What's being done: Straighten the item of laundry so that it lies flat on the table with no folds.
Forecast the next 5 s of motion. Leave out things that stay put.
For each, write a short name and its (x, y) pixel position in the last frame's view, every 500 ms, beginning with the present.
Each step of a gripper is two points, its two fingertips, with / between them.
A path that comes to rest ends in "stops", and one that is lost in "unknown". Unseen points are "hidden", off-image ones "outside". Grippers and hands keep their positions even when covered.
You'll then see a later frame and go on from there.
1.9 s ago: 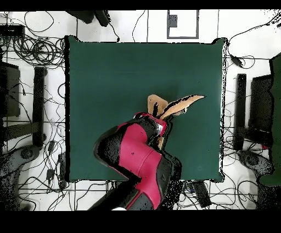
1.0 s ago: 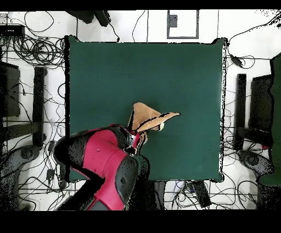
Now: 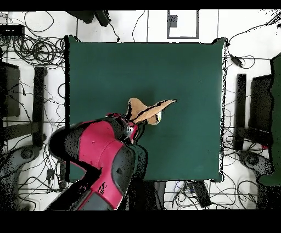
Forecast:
tan towel: (144, 116) (160, 114) (163, 114) (157, 112) (154, 110) (158, 110) (157, 109) (157, 108) (162, 106) (166, 101) (163, 97)
gripper: (140, 120)/(140, 120) (166, 118)/(166, 118) (171, 117)/(171, 117) (163, 114)/(163, 114) (158, 112)/(158, 112) (163, 111)/(163, 111) (161, 110)/(161, 110) (160, 108)/(160, 108) (171, 101)/(171, 101) (175, 89)/(175, 89) (166, 84)/(166, 84)

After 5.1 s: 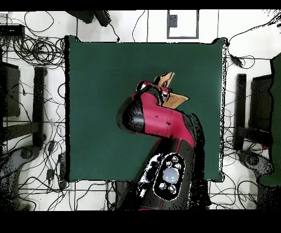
tan towel: (162, 96) (158, 94) (159, 95) (155, 96) (152, 98) (152, 98) (153, 100) (154, 101) (156, 101) (158, 100) (158, 99)
gripper: (160, 80)/(161, 81) (157, 78)/(157, 78) (159, 79)/(159, 79) (152, 81)/(152, 81) (149, 83)/(149, 83) (150, 85)/(150, 86) (147, 83)/(156, 89) (149, 84)/(158, 90) (157, 84)/(165, 90) (172, 90)/(180, 96) (167, 89)/(175, 94)

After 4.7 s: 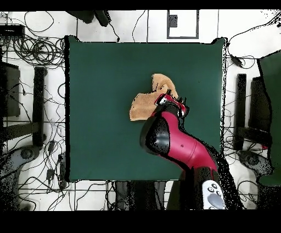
gripper: (173, 90)/(181, 96) (164, 88)/(172, 94) (153, 88)/(161, 92) (143, 85)/(152, 88) (138, 83)/(146, 86) (130, 82)/(137, 85) (118, 90)/(125, 94) (113, 103)/(121, 106) (120, 116)/(129, 118) (141, 119)/(150, 120) (145, 111)/(154, 109)

